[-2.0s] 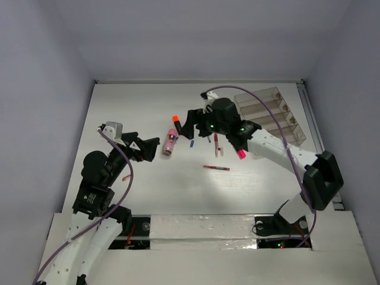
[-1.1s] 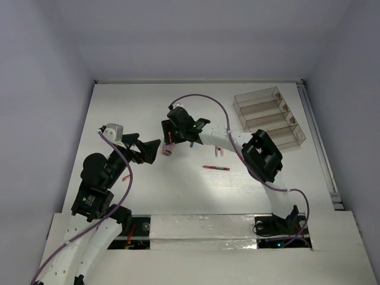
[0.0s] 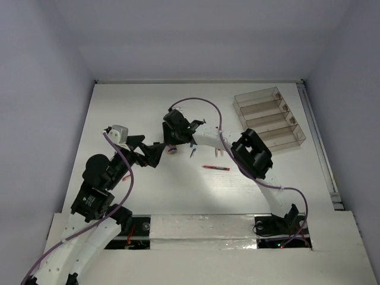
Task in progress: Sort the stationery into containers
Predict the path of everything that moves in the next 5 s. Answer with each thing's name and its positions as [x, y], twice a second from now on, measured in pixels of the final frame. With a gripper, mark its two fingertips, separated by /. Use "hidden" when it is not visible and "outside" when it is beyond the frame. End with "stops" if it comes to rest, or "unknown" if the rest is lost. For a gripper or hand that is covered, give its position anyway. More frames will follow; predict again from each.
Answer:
pink-capped clear tube: [172, 141] [190, 130] [244, 96] [255, 100] [259, 100] [254, 99] stops
orange highlighter: hidden hidden [178, 125] [178, 125] [178, 125] [178, 125] [178, 125] [178, 125] [177, 125] [173, 125] [182, 100]
robot's left gripper: [145, 135]/[165, 143] [144, 135]/[164, 142] [145, 135]/[165, 143] [146, 135]/[166, 143] [148, 136]/[168, 143] [148, 136]/[168, 143] [147, 135]/[167, 142] [140, 133]/[160, 138] stops
robot's right gripper: [166, 142]/[175, 141] [172, 130]/[181, 129] [241, 94]/[249, 100] [255, 95]/[260, 102] [260, 93]/[263, 101] [258, 89]/[262, 101] [241, 85]/[246, 90] [170, 108]/[183, 105] [175, 125]/[185, 121] [173, 124]/[176, 123] [183, 99]/[187, 99]

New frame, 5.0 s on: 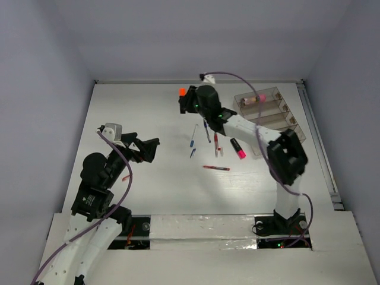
orange highlighter: [182, 100] [255, 107] [259, 108] [258, 111] [254, 115] hidden hidden [254, 115] stops
pink highlighter: [238, 148] [238, 148] [238, 148] [238, 148] [238, 148] [238, 148] [238, 148] [238, 148] [240, 141] [254, 116] [261, 110]
robot's right gripper: [183, 99]/[187, 99] [260, 105]/[262, 108] [262, 107]/[264, 110] [260, 103]/[262, 109] [256, 102]/[258, 106] [232, 127]/[237, 128] [233, 140]/[242, 139] [232, 145]/[240, 143] [234, 132]/[238, 132] [259, 103]/[262, 106] [266, 104]/[268, 107]

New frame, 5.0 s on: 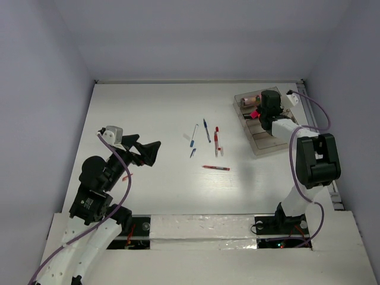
pink highlighter: [261, 110] [260, 110] [261, 119] hidden hidden hidden hidden hidden [261, 119] stops
white marker with red cap: [218, 138] [218, 138] [218, 138] [218, 138] [218, 138] [218, 138] [220, 138] [233, 127] [263, 111] [270, 120] [265, 126]
robot's right gripper: [266, 104]/[268, 107] [266, 104]/[268, 108] [264, 100]/[269, 108] [218, 119]/[221, 120] [216, 128]/[221, 128] [217, 128]/[221, 128] [221, 129]/[221, 129] [222, 117]/[222, 117] [282, 106]/[282, 106] [283, 114]/[283, 114] [279, 111]/[282, 115]

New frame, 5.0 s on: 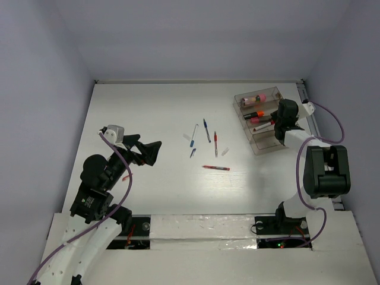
white marker with blue cap: [194, 136] [194, 136] [194, 136] [194, 136] [195, 135] [196, 133] [246, 117] [272, 115] [269, 125] [267, 130] hidden
robot's left gripper: [140, 135]/[161, 141] [140, 134]/[161, 141] [141, 135]/[161, 141] [140, 135]/[161, 141] [141, 135]/[161, 142] [141, 135]/[161, 142] [140, 135]/[160, 142] [141, 135]/[161, 142] [141, 135]/[161, 142] [141, 135]/[161, 142] [114, 135]/[136, 130]
robot's right gripper: [279, 111]/[282, 115] [240, 105]/[243, 107] [193, 124]/[199, 123] [193, 130]/[199, 130] [194, 129]/[197, 129] [197, 126]/[197, 126] [228, 97]/[228, 97] [284, 108]/[284, 108] [278, 111]/[280, 113] [270, 108]/[274, 113] [176, 106]/[182, 102]

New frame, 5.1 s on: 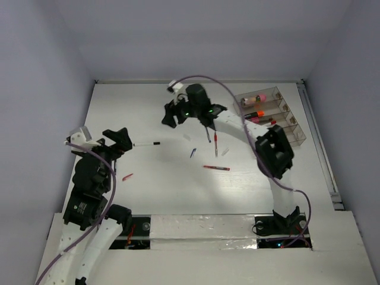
white marker with black cap: [147, 144] [147, 144] [147, 143] [170, 124] [212, 93] [224, 90] [224, 90] hidden [224, 90] stops
robot's left gripper: [104, 137]/[125, 128] [94, 142]/[114, 128] [96, 141]/[116, 127] [99, 138]/[119, 127] [123, 133]/[145, 132] [127, 133]/[149, 134] [129, 133]/[150, 134] [129, 133]/[151, 134] [129, 133]/[151, 134] [127, 133]/[149, 134] [127, 134]/[149, 136]
robot's right gripper: [162, 122]/[169, 114] [145, 145]/[150, 133] [144, 144]/[144, 144] [154, 129]/[154, 129] [260, 101]/[260, 101] [248, 91]/[248, 91] [216, 88]/[225, 90] [219, 93]/[227, 95] [221, 94]/[226, 96] [223, 94]/[227, 95] [223, 96]/[224, 96]

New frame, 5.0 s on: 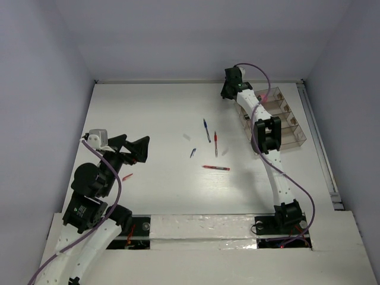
white marker with black cap: [227, 90] [218, 110] [229, 126] [226, 124] [227, 121] hidden [273, 121] [269, 125] [265, 128] hidden hidden
robot's left gripper: [126, 134]/[148, 136] [128, 134]/[149, 137] [129, 134]/[151, 138] [130, 134]/[151, 137] [129, 134]/[151, 137] [130, 135]/[151, 138] [130, 135]/[151, 138] [130, 134]/[152, 137] [131, 133]/[152, 133] [139, 133]/[159, 133] [140, 132]/[160, 134]
robot's right gripper: [223, 96]/[224, 96] [218, 116]/[220, 116] [227, 133]/[231, 133] [226, 124]/[228, 124] [229, 114]/[229, 114] [267, 111]/[267, 111] [276, 118]/[276, 118] [271, 119]/[275, 126] [233, 99]/[237, 100] [204, 126]/[211, 124] [202, 125]/[206, 124]

